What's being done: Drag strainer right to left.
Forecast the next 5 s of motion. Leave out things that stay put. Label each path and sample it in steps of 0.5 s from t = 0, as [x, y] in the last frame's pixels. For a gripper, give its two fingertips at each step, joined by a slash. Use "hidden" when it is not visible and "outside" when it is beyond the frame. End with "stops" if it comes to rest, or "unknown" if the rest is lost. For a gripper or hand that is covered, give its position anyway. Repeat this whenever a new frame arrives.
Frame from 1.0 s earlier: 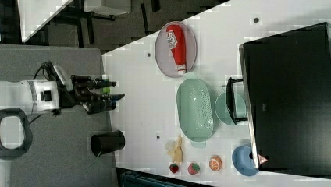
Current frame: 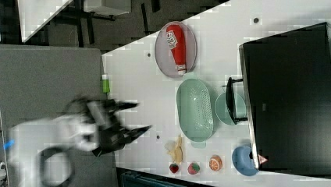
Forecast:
green oval strainer: [195, 110] [195, 110] [195, 110] [191, 110] [187, 110] [175, 114] [162, 118] [152, 115] [145, 117] [139, 117] [135, 116]
robot gripper: [139, 104]/[152, 126] [167, 102]/[176, 122] [193, 99]/[197, 119] [188, 100]/[192, 119] [184, 100]/[187, 119] [173, 102]/[176, 122] [160, 104]/[164, 124] [146, 102]/[151, 122] [140, 105]/[144, 124] [135, 106]/[139, 125] [135, 105]/[138, 122]

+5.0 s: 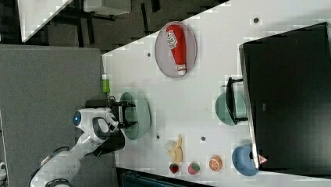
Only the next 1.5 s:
robot gripper: [136, 105]/[138, 122] [123, 104]/[125, 120] [108, 97]/[113, 117] [118, 95]/[135, 129]

